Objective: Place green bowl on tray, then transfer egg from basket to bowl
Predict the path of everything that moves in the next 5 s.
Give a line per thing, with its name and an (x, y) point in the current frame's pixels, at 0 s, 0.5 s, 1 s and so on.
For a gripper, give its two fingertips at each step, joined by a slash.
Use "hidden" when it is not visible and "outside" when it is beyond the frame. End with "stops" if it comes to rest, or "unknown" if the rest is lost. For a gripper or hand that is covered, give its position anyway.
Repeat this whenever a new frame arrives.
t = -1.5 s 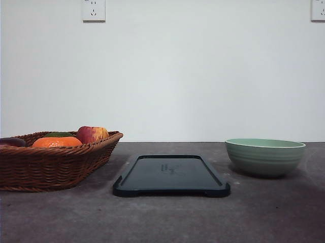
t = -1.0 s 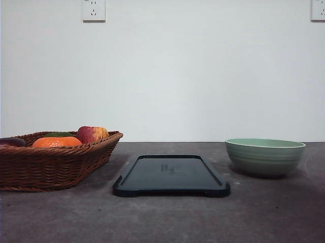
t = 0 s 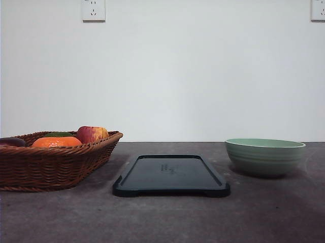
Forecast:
green bowl: (265, 157) (265, 157) (265, 157) (265, 157) (265, 157) (265, 157) (266, 138) (218, 98) (182, 97) (175, 129) (170, 154)
robot's left gripper: outside outside outside outside/(1, 82) stops
robot's right gripper: outside outside outside (317, 100)/outside (305, 96)/(324, 101) (296, 136)/(311, 139) (304, 155)/(304, 155) (239, 86)/(239, 86) (195, 117)/(195, 117) (192, 143)/(196, 144) (189, 123)/(199, 125)

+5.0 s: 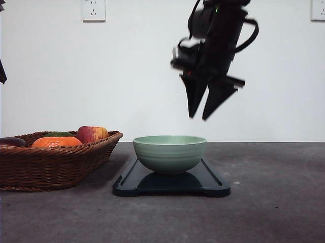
brown egg: hidden hidden hidden hidden hidden hidden hidden hidden (61, 132) (110, 83) (155, 108)
robot's left gripper: outside/(1, 81) outside/(1, 81) outside/(2, 81) (13, 83)/(31, 77) (51, 114)/(74, 110) (53, 142)/(76, 141) (52, 157)/(75, 156) (59, 157)/(68, 156) (59, 130)/(68, 129) (113, 76)/(121, 73) (165, 117)/(172, 115)
robot's right gripper: (189, 122)/(198, 124) (199, 95)/(208, 98) (242, 94)/(252, 97) (260, 96)/(270, 98) stops

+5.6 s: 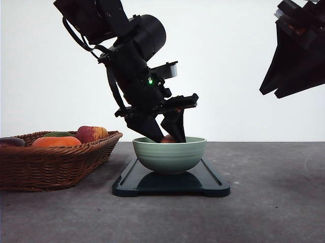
brown egg: (170, 145) (168, 151) hidden hidden hidden hidden hidden hidden hidden hidden hidden
robot's left gripper: (176, 146)/(184, 146) (174, 153)/(185, 153) (169, 159)/(184, 159) (170, 120)/(184, 118) (139, 70)/(153, 65) (59, 79)/(76, 74) (3, 102)/(17, 97) (5, 104)/(5, 104) outside outside outside
robot's right gripper: (258, 94)/(269, 97) (258, 94)/(269, 97) (258, 94)/(269, 97) (262, 98)/(272, 101) (262, 98)/(273, 102) (262, 98)/(273, 102) (265, 103)/(274, 105) (263, 100)/(264, 100) stops

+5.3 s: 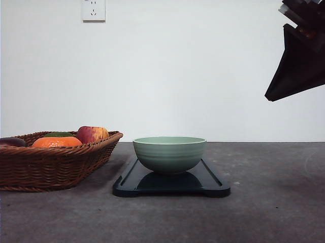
robot's right gripper: (262, 100)/(263, 100) (273, 88)/(273, 88) outside outside stops

